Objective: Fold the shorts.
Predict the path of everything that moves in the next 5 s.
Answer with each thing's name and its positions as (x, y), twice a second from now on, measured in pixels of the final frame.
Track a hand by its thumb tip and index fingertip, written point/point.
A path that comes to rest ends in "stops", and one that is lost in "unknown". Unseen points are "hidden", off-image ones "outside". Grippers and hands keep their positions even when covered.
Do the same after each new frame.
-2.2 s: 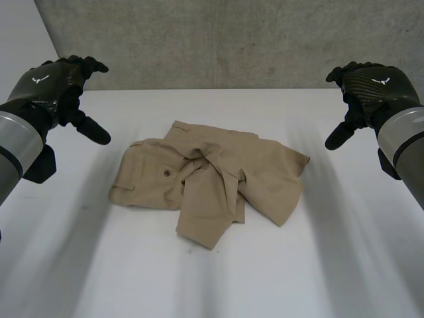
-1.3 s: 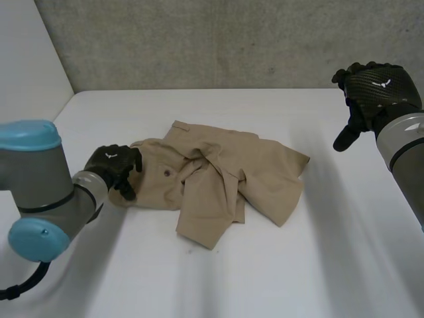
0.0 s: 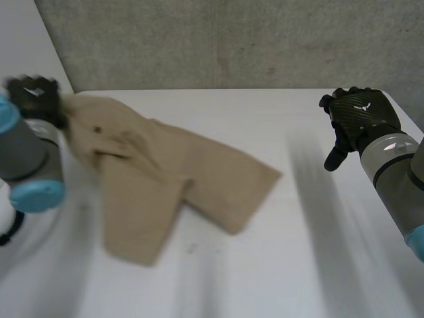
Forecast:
khaki shorts: (166, 172) (116, 172) (205, 212) (201, 217) (198, 219) (196, 220) (198, 216) (204, 205) (206, 152) (211, 145) (215, 164)
left robot hand: (66, 125)/(60, 106) (176, 114)/(184, 86) (206, 197)/(235, 137) (170, 265)/(191, 213) (156, 295)/(173, 252) (156, 300)/(172, 267) (153, 292)/(167, 265) (146, 264)/(157, 239) (101, 138)/(102, 120) (106, 81)/(103, 66) (128, 123)/(130, 107)
right robot hand: (328, 168)/(321, 105) (325, 164)/(318, 99) (323, 174)/(300, 112) (320, 228)/(284, 179) (313, 240)/(278, 203) (303, 224)/(279, 198) (297, 214)/(281, 196) (298, 213)/(284, 196) (319, 126)/(311, 104) (312, 99)/(306, 80) (298, 140)/(290, 125)

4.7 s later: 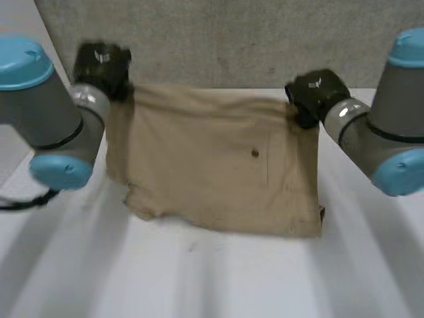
khaki shorts: (215, 162) (215, 165) (215, 168) (225, 232) (229, 193) (235, 179) (237, 180) (242, 183) (230, 185) (221, 198) (221, 201)
left robot hand: (128, 93)/(127, 78) (128, 142)/(132, 127) (128, 191)/(136, 176) (129, 297)/(140, 280) (161, 149)/(167, 136) (182, 125)/(190, 83) (165, 161)/(173, 105) (148, 176)/(155, 110) (145, 163)/(151, 94) (183, 169)/(189, 103) (184, 221)/(187, 164)
right robot hand: (297, 120)/(291, 105) (299, 154)/(289, 138) (300, 188)/(288, 172) (348, 272)/(325, 252) (328, 186)/(315, 168) (321, 163)/(313, 119) (333, 186)/(327, 158) (309, 186)/(299, 167) (209, 203)/(187, 178) (236, 192)/(217, 141) (258, 220)/(239, 170)

